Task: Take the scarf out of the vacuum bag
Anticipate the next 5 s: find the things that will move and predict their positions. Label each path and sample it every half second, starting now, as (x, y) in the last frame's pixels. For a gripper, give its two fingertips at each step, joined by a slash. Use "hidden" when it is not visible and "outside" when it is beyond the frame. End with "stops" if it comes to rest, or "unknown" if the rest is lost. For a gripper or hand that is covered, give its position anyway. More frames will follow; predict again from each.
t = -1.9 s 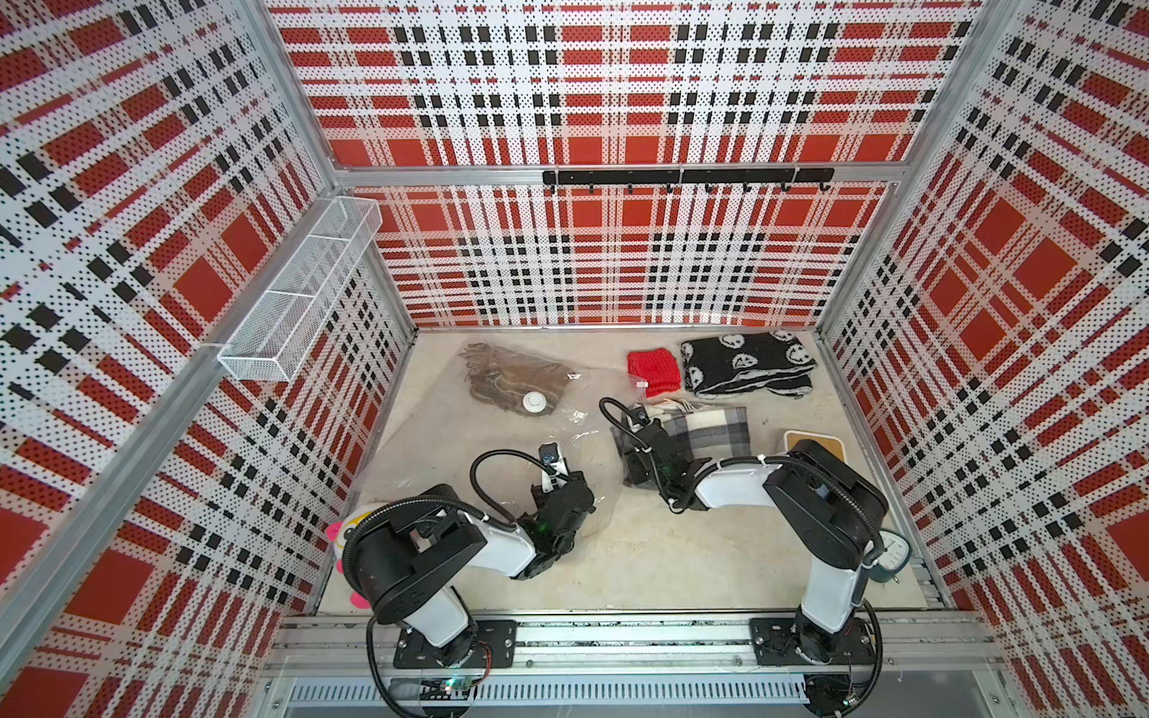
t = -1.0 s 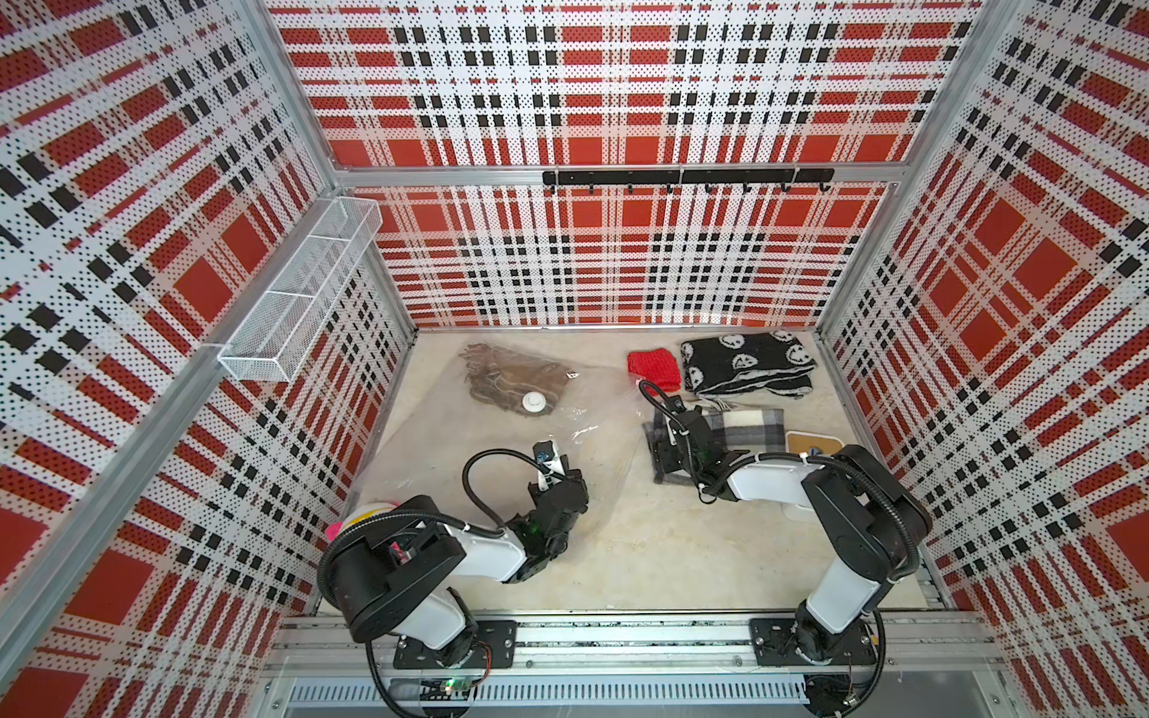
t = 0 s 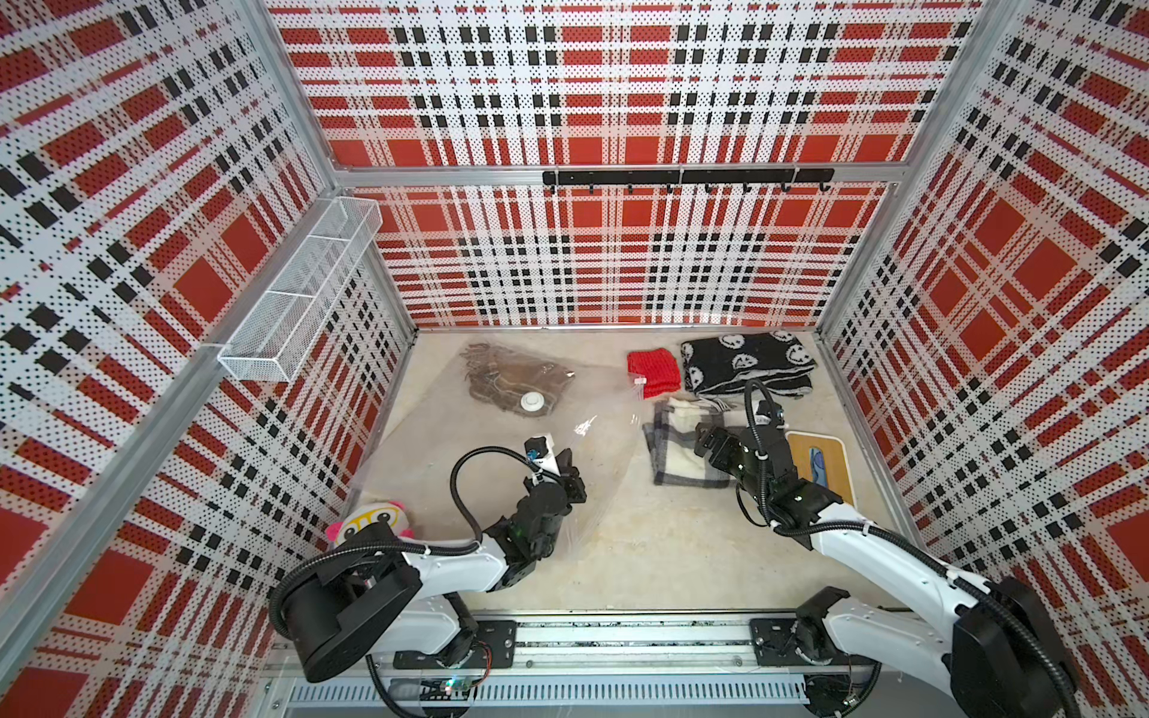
grey and white plaid scarf: (715, 443) (715, 443) (713, 438) (709, 423) stops
robot's left gripper: (567, 451)/(569, 451) (568, 452)/(570, 452) (567, 452)/(568, 452) (570, 452)/(571, 452) (572, 451)/(574, 451) (580, 450)/(581, 450) (585, 447)/(586, 447) (587, 426)/(589, 426) (592, 402)/(593, 402) stops
robot's right gripper: (699, 426)/(736, 444) (706, 462)/(740, 489) (695, 450)/(726, 473) (688, 433)/(721, 456) (696, 447)/(731, 463) (663, 432)/(696, 436) (627, 412)/(657, 407) (587, 428)/(607, 418) (570, 433)/(590, 423) (542, 395)/(571, 392) (546, 393)/(574, 396)

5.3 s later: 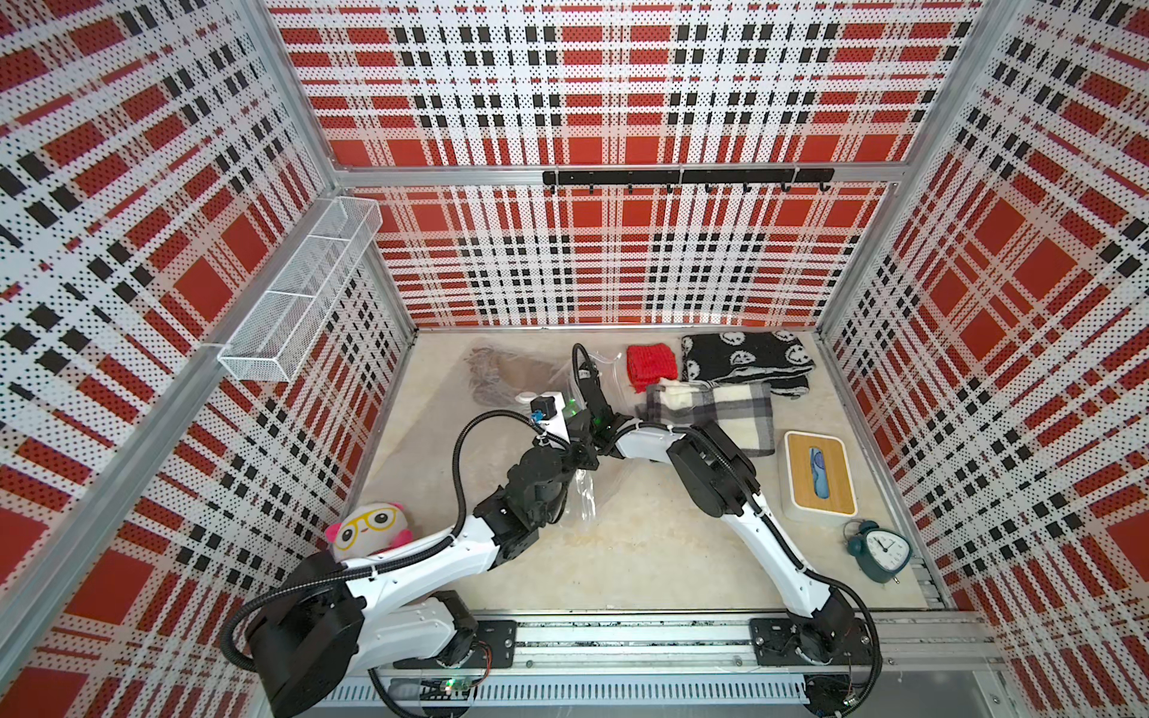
brown fringed scarf: (521, 381) (529, 395) (552, 421) (574, 446) (573, 450) (570, 451) (575, 458) (593, 480) (615, 496) (647, 502) (678, 500)
robot's left gripper: (589, 413)/(590, 413) (577, 416)/(578, 416) (567, 423)/(569, 422) (562, 436)/(564, 436) (566, 458)/(568, 458) (570, 460)/(571, 460) (568, 464)/(569, 464) (558, 473)/(559, 473) (558, 479)/(560, 479) stops
robot's right gripper: (547, 388)/(562, 391) (559, 406)/(563, 406) (582, 432)/(585, 431) (604, 457)/(611, 457) (595, 449)/(628, 447) (588, 462)/(618, 462) (593, 462)/(600, 461) (610, 479)/(617, 478) (646, 497)/(654, 496) (699, 505)/(710, 505) (723, 498)/(734, 499)

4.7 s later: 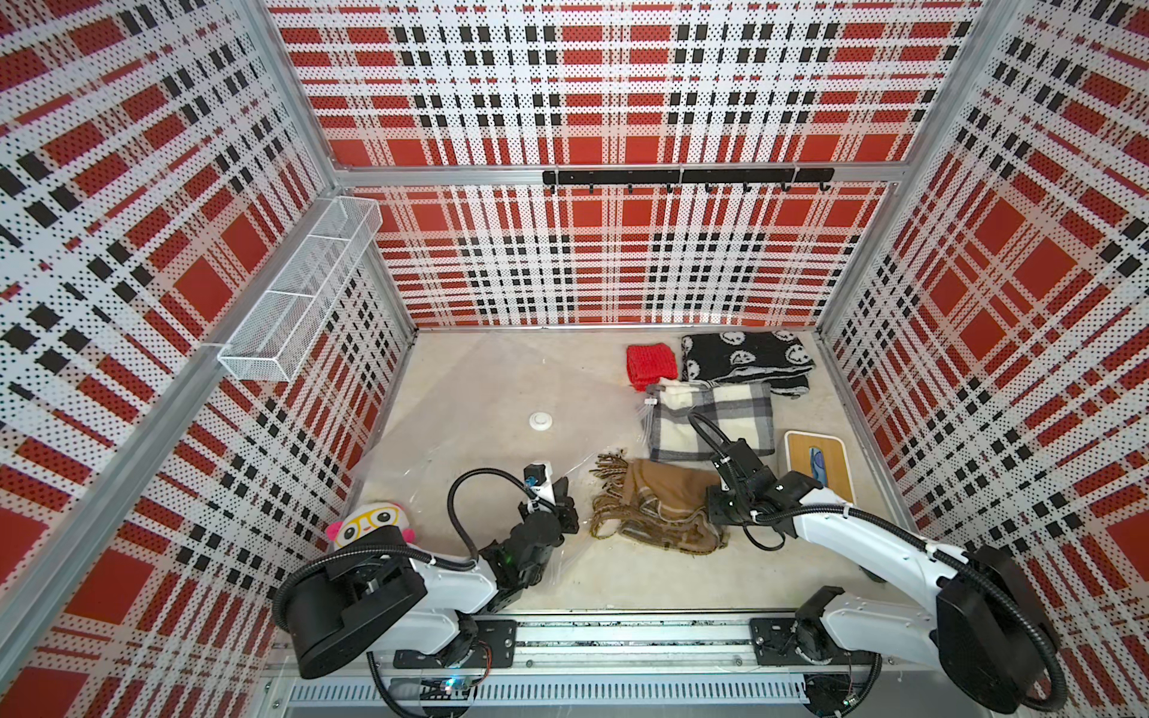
brown fringed scarf: (663, 503) (688, 499) (707, 498) (713, 499) (714, 500) (715, 501) (715, 502) (709, 503) stops
robot's right gripper: (709, 506)/(720, 507) (736, 491)/(747, 492) (758, 498)/(778, 499) (755, 483)/(794, 486) (748, 491)/(773, 493) (743, 506)/(767, 508) (710, 469)/(730, 470) (660, 484)/(680, 483) (643, 498)/(666, 495) (638, 486)/(660, 483) (658, 483)/(676, 482)

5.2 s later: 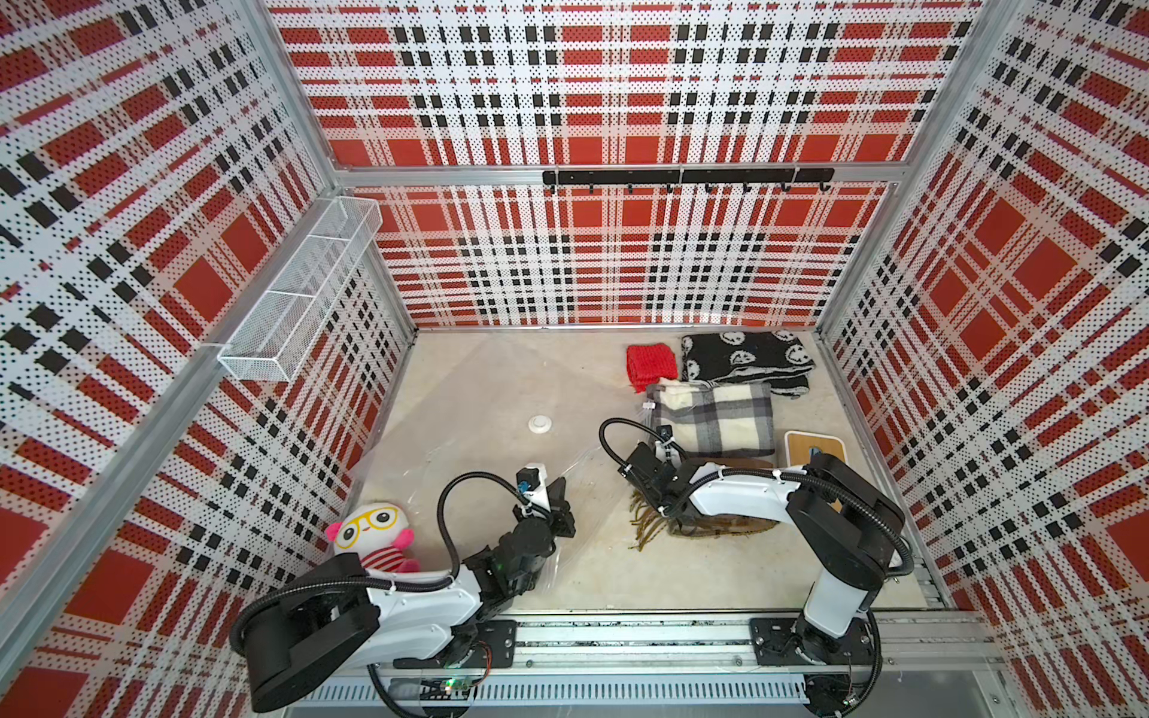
robot's left gripper: (562, 481)/(564, 481) (563, 482)/(564, 482) (563, 484)/(582, 486) (585, 466)/(608, 470) (609, 473)/(627, 478) (616, 466)/(633, 470) (608, 490)/(622, 493) (552, 428)/(597, 428) (424, 435)/(470, 415) (427, 429)/(472, 413) (437, 423)/(483, 412)
robot's right gripper: (664, 476)/(681, 475) (641, 438)/(677, 439) (623, 398)/(645, 401) (618, 394)/(637, 394) (609, 424)/(629, 420) (613, 430)/(632, 427) (612, 421)/(634, 418) (662, 345)/(704, 346) (750, 423)/(795, 425) (765, 400)/(812, 407) (762, 417)/(808, 425)

